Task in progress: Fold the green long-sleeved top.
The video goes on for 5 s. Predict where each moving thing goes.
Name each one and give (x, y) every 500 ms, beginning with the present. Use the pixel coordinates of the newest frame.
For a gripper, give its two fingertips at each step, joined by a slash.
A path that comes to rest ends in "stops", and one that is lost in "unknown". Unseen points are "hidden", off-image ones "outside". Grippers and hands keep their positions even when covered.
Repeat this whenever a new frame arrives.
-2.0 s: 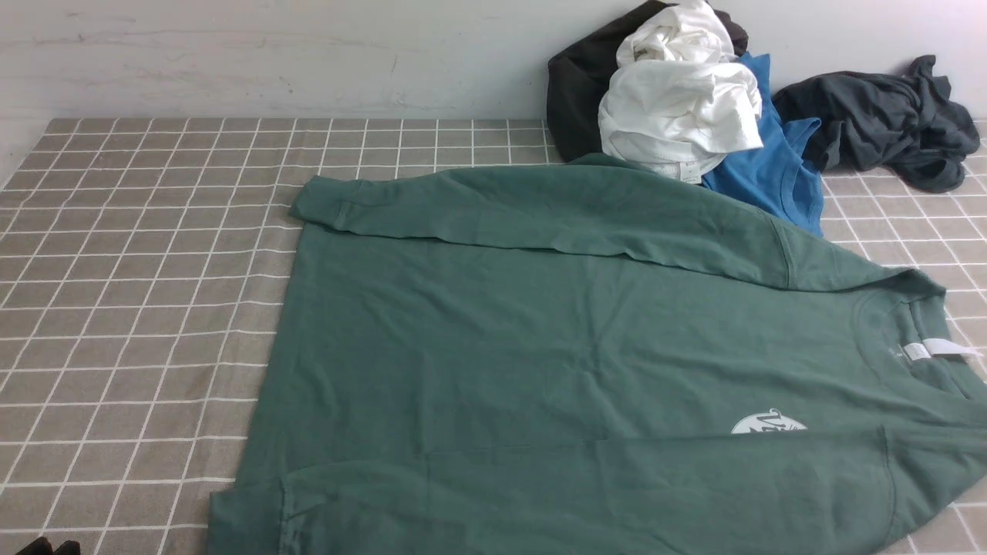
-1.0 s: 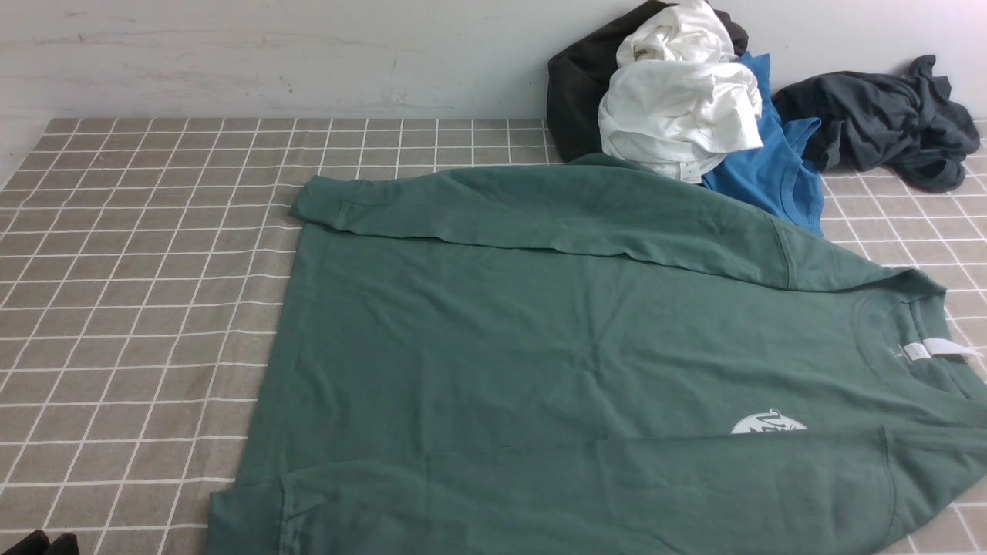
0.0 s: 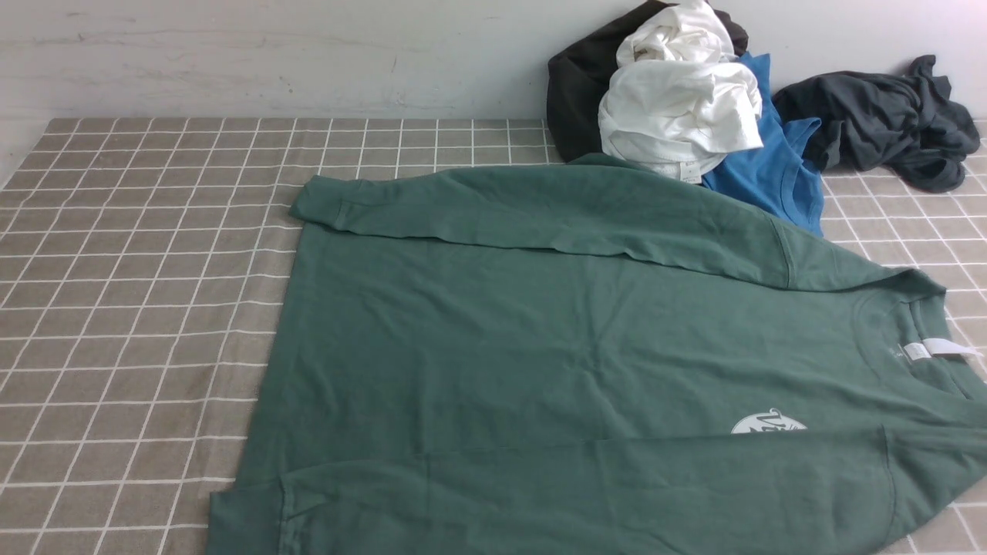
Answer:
robot's left gripper: outside (142, 461)/(143, 461) (186, 501)/(228, 502) (220, 493)/(220, 493) (224, 290)/(224, 290) (273, 221)/(309, 222) (296, 202)/(319, 200) (273, 148)/(273, 148) (205, 351)/(218, 354) (219, 517)/outside outside
robot's right gripper: outside outside (953, 470)/(954, 470) (953, 468)/(953, 468) (955, 456)/(956, 456) (945, 452)/(945, 452) (927, 480)/(927, 480) (934, 457)/(934, 457) (966, 435)/(967, 434) (963, 437)/(964, 437) (955, 441)/(955, 441)

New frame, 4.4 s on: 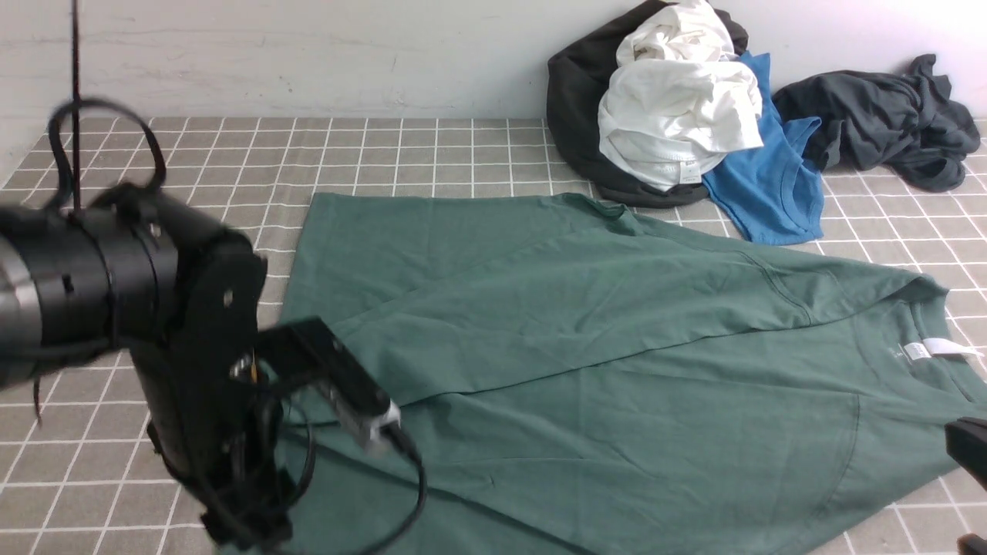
green long-sleeved top: (580, 382) (581, 381) (582, 380) (582, 368) (579, 340) (579, 313) (591, 288) (598, 273) stops
robot's left gripper: (217, 479)/(251, 528) outside outside (207, 527)/(208, 528) (209, 528)/(209, 529) (236, 238)/(236, 238) (303, 169)/(316, 173) (280, 113)/(324, 126) outside outside outside
robot's right gripper: (964, 437)/(965, 437) (956, 439)/(957, 439) (936, 505)/(936, 504) (892, 521)/(898, 466) (865, 518)/(862, 493) (856, 303)/(857, 302) (786, 230)/(796, 222) (681, 224)/(690, 217) (689, 159)/(689, 159) (604, 251)/(604, 251) (705, 121)/(710, 120)

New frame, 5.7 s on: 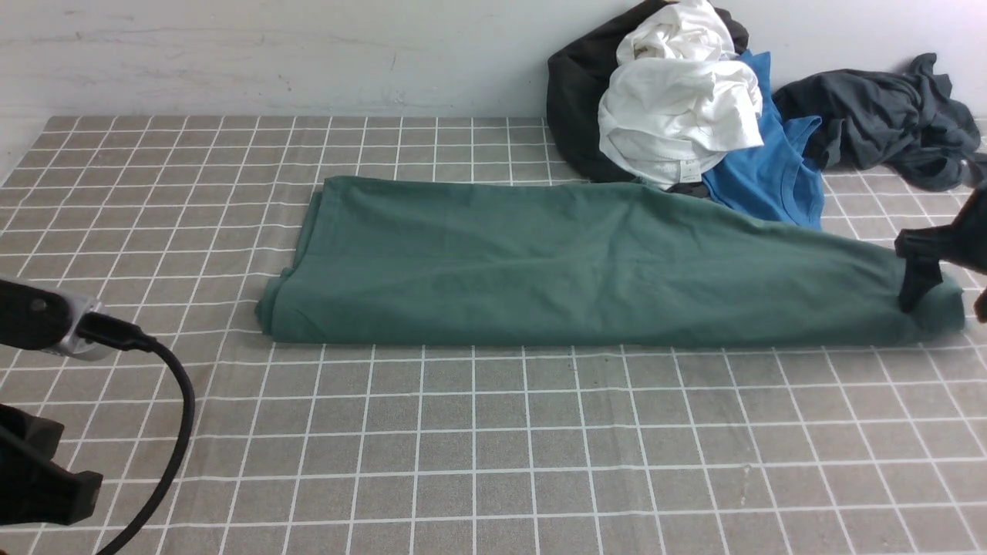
green long-sleeved top: (598, 268) (601, 268) (594, 263) (542, 269) (531, 277) stops
robot's left gripper: (34, 440)/(39, 441) (40, 436)/(46, 438) (78, 439)/(83, 440) (86, 442)/(91, 443) (86, 448)/(91, 449) (16, 414)/(22, 416) outside stops
robot's right gripper: (909, 309)/(976, 315) (933, 300)/(936, 300) (835, 117)/(838, 117) (436, 208)/(442, 208) (411, 200)/(435, 199) (352, 258)/(352, 258) (602, 137)/(602, 136) (786, 438)/(786, 438) (851, 519)/(851, 519) outside outside

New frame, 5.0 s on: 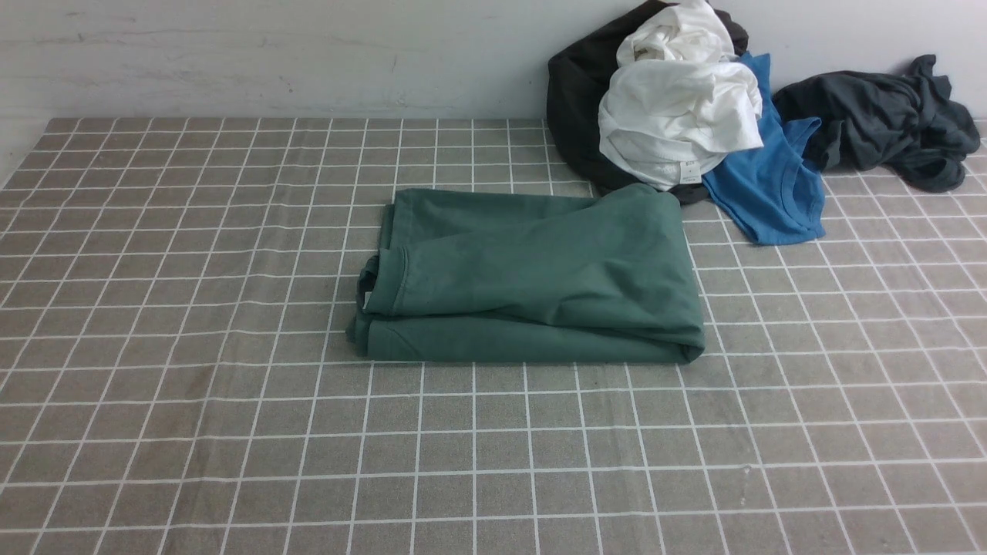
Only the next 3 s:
robot's left gripper: outside outside (9, 484)/(15, 486) outside stops

